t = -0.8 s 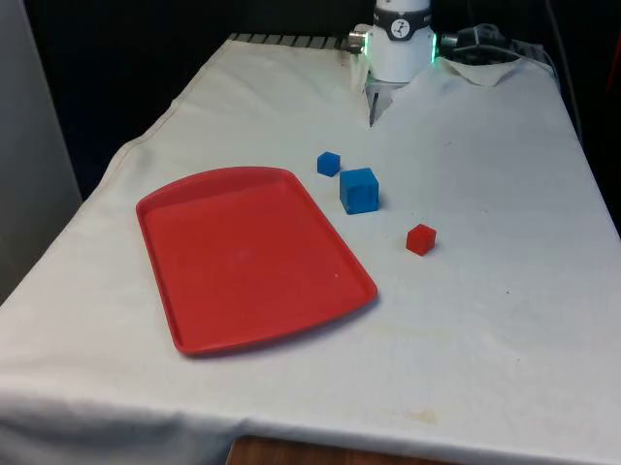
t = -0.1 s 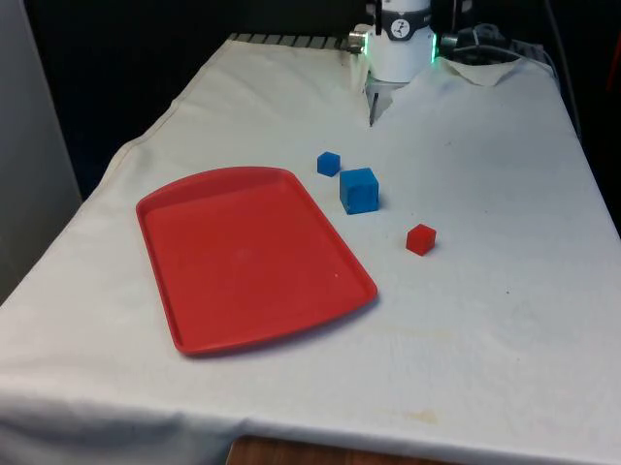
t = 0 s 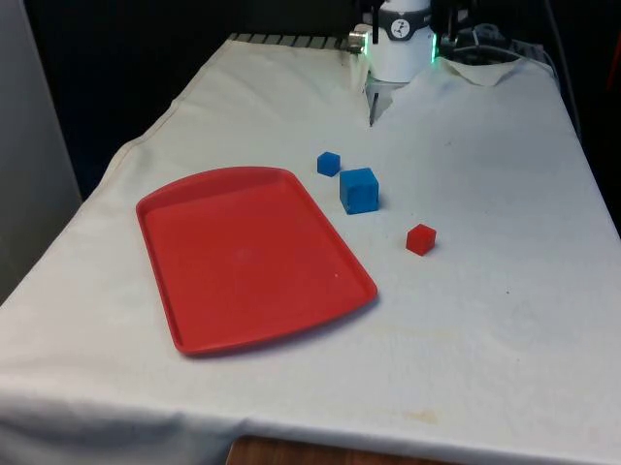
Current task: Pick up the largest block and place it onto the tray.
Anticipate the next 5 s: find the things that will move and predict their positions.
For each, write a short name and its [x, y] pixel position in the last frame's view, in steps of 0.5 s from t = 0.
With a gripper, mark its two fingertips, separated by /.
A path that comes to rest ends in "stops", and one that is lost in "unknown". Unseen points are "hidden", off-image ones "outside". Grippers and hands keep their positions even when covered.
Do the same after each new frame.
large blue cube: [359, 191] [359, 191] [359, 191] [359, 191] [359, 191] [359, 191] [357, 191] [356, 189] [359, 168] [357, 146] [330, 142]
black robot gripper: [375, 43]/[452, 42] [368, 78]/[441, 77] [360, 109]/[430, 108] [350, 127]/[416, 126] [333, 156]/[396, 155] [328, 178]/[389, 179] [334, 196]/[377, 196] [336, 193]/[375, 194] [339, 173]/[379, 173] [337, 153]/[379, 152] [309, 150]/[353, 149]

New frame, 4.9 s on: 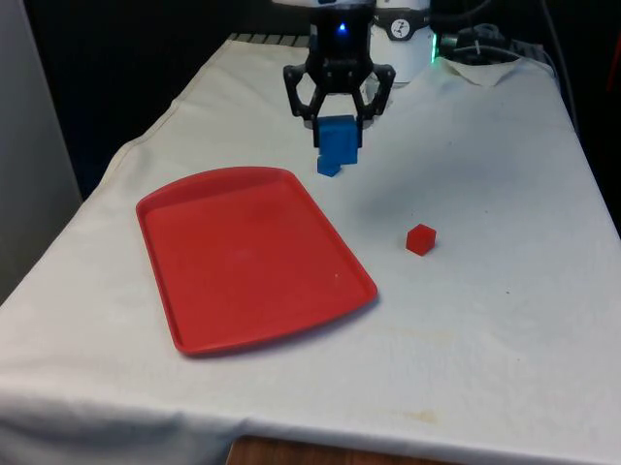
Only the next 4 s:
large blue cube: [338, 139] [302, 154] [266, 168] [242, 185] [237, 207] [232, 229] [233, 234] stops
black robot gripper: [316, 147]/[360, 146] [281, 161]/[324, 161] [245, 174]/[288, 176] [221, 191]/[265, 194] [216, 213]/[260, 215] [211, 235]/[254, 237] [209, 239]/[257, 241] [198, 230]/[266, 232] [192, 212]/[262, 214]

